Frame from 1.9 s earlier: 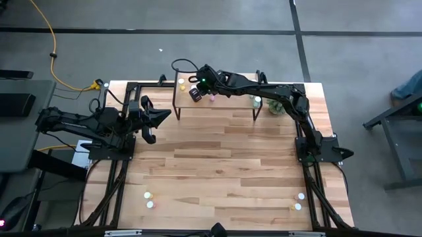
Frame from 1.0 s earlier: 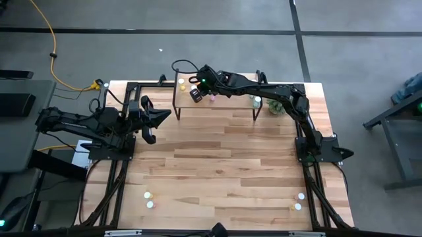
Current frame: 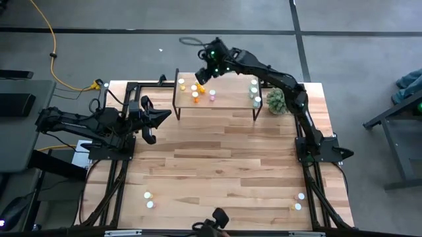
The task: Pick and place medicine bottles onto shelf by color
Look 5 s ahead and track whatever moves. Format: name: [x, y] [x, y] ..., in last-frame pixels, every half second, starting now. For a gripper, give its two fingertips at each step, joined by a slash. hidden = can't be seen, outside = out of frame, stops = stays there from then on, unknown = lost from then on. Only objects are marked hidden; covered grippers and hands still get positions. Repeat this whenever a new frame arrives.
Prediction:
orange medicine bottle with white cap: [200, 88] [200, 88] hidden hidden [200, 82] [200, 80] [200, 74] [190, 88] [171, 91] [162, 93] [158, 101]
robot's left gripper: [171, 111]/[171, 111] [171, 110]/[171, 110] [171, 110]/[171, 110] [171, 110]/[171, 110] [171, 110]/[171, 110] [171, 110]/[171, 110] [171, 108]/[171, 108] [168, 99]/[171, 104] [165, 93]/[169, 103] [155, 89]/[157, 101] [159, 89]/[162, 102]
robot's right gripper: [197, 76]/[202, 74] [199, 83]/[203, 80] [198, 88]/[203, 84] [202, 86]/[206, 82] [203, 87]/[206, 85] [202, 86]/[205, 83] [202, 79]/[204, 76] [197, 93]/[198, 89] [175, 96]/[176, 92] [165, 99]/[166, 94] [162, 105]/[163, 100]

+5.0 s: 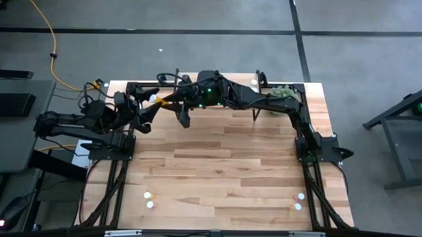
orange medicine bottle with white cap: [158, 101] [158, 98] [158, 97] [158, 97] [158, 96] [163, 89] [187, 79] [194, 78] [194, 75] [191, 72] [191, 90]
robot's left gripper: [159, 89]/[162, 102] [154, 89]/[155, 98] [155, 90]/[156, 98] [155, 92]/[156, 97] [155, 92]/[156, 97] [160, 84]/[162, 88] [188, 73]/[192, 76] [195, 74]/[199, 76] [193, 72]/[197, 73] [191, 66]/[195, 68] [193, 79]/[196, 81]
robot's right gripper: [162, 105]/[163, 100] [161, 102]/[161, 97] [161, 103]/[161, 98] [161, 103]/[161, 98] [163, 106]/[165, 98] [189, 88]/[194, 75] [202, 78]/[209, 64] [203, 82]/[209, 69] stops

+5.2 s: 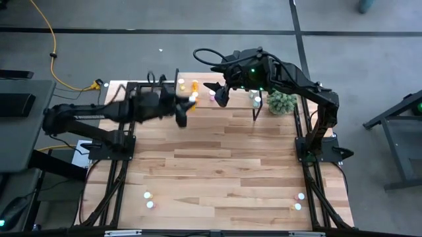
orange medicine bottle with white cap: [193, 103] [193, 114] [196, 111] [195, 107] [194, 103] [194, 100] [195, 97] stops
robot's left gripper: [194, 97]/[196, 101] [193, 108]/[195, 111] [193, 103]/[197, 106] [195, 101]/[198, 103] [195, 97]/[198, 100] [194, 95]/[198, 97] [195, 93]/[198, 95] stops

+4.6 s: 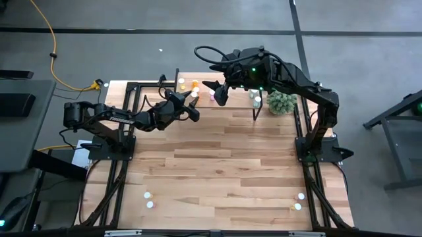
robot's left gripper: [192, 91]/[199, 96] [191, 90]/[198, 97] [176, 82]/[183, 90] [161, 78]/[167, 86] [165, 82]/[171, 88] [168, 83]/[174, 89] [168, 73]/[175, 79] [199, 71]/[205, 74] [195, 75]/[204, 79] [195, 73]/[204, 77] [194, 76]/[203, 81]
robot's right gripper: [203, 82]/[210, 69] [203, 82]/[210, 69] [201, 73]/[209, 64] [196, 69]/[206, 67] [197, 77]/[207, 76] [193, 77]/[201, 76] [211, 51]/[217, 49] [236, 52]/[237, 52] [235, 58]/[235, 58] [232, 62]/[232, 62] [231, 65]/[231, 65]

